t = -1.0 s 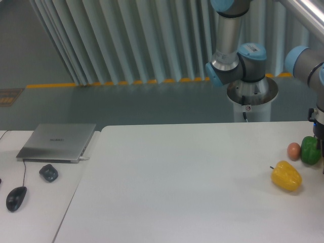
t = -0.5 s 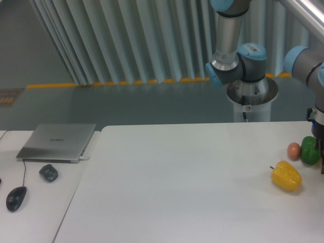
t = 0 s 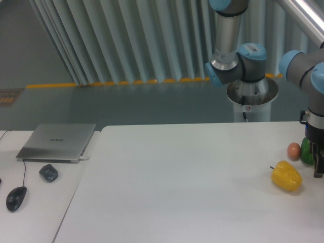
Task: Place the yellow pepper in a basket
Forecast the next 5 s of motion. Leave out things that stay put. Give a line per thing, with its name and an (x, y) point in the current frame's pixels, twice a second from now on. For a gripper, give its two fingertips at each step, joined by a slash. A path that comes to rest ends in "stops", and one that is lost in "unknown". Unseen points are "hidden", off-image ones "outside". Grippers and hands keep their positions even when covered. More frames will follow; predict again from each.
yellow bell pepper: (287, 176) (287, 176) (287, 176) (287, 176) (287, 176) (288, 177) (302, 164) hidden hidden hidden hidden
gripper: (319, 176)/(313, 154) (301, 175)/(304, 154) (285, 176)/(293, 154) (281, 180)/(290, 158) (281, 184)/(289, 162) (284, 182)/(288, 170) (296, 170)/(299, 160) outside outside outside outside

